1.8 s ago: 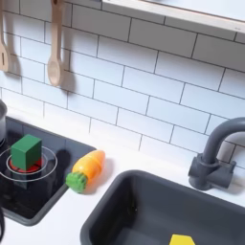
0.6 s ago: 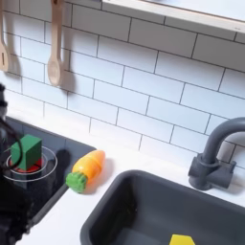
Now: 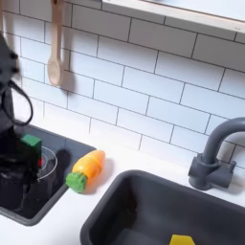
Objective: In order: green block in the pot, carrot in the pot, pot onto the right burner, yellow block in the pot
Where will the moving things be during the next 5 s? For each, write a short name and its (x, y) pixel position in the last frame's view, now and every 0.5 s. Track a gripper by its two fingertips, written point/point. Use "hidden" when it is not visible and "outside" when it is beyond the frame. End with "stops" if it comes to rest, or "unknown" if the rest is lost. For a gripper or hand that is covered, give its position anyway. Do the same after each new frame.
gripper: outside/(17, 200) outside/(14, 171) outside/(14, 162) outside/(16, 144) outside/(11, 136) outside/(14, 139) outside/(24, 139) outside/(27, 142) outside/(28, 149) (0, 147)/(30, 153) (1, 149)/(30, 155)

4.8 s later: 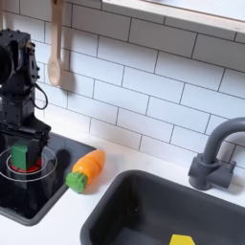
green block: (26, 152) (25, 152) (23, 150) (23, 142) (19, 130) (11, 113) (2, 96) hidden hidden hidden hidden
gripper: (0, 148)/(30, 154) (5, 151)/(26, 155) (8, 153)/(23, 156) (10, 149)/(25, 152) (10, 130)/(26, 133) (8, 111)/(25, 114) outside/(8, 103) outside outside outside outside

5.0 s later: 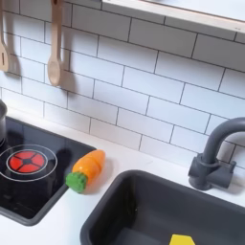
gripper: outside outside outside outside outside outside/(0, 100) (3, 110)/(37, 115) (39, 118)/(72, 125) (61, 130)/(92, 137) (65, 143)/(97, 151) (64, 149)/(95, 157)

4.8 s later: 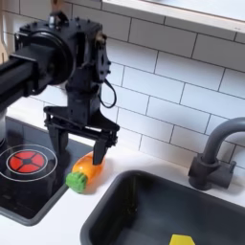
orange toy carrot: (86, 171) (86, 171) (86, 171) (85, 171) (83, 170) (82, 170) (73, 156) (59, 139) (38, 125) (15, 108) hidden
gripper: (65, 146)/(96, 154) (64, 153)/(94, 162) (64, 161)/(93, 169) (64, 167)/(93, 176) (69, 169)/(89, 176) (70, 170)/(89, 176) (59, 157)/(79, 162) (49, 140)/(71, 144) (28, 127)/(50, 130) (6, 109)/(30, 111) outside

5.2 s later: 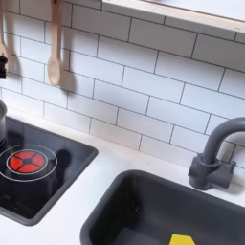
silver metal pot: (2, 121) (2, 121) (2, 121) (2, 121) (2, 121) (2, 121) (2, 121) (2, 121) (2, 121) (2, 123) (3, 128)

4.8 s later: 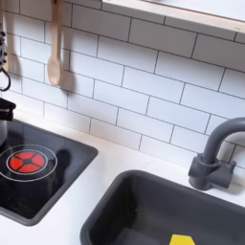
green block: hidden (1, 131) hidden hidden (13, 147) (14, 147) (15, 147) (16, 147) (16, 147) (15, 147) (11, 143)
silver metal pot: (2, 125) (4, 132) (6, 139) (9, 145) (12, 147) (14, 148) (15, 148) (16, 148) (16, 148) (15, 147) (12, 144)
gripper: outside outside outside (7, 142)/(7, 142) (16, 146)/(16, 146) (17, 148)/(17, 148) (14, 139)/(23, 140) outside/(26, 132) outside/(13, 128) outside/(10, 133) outside

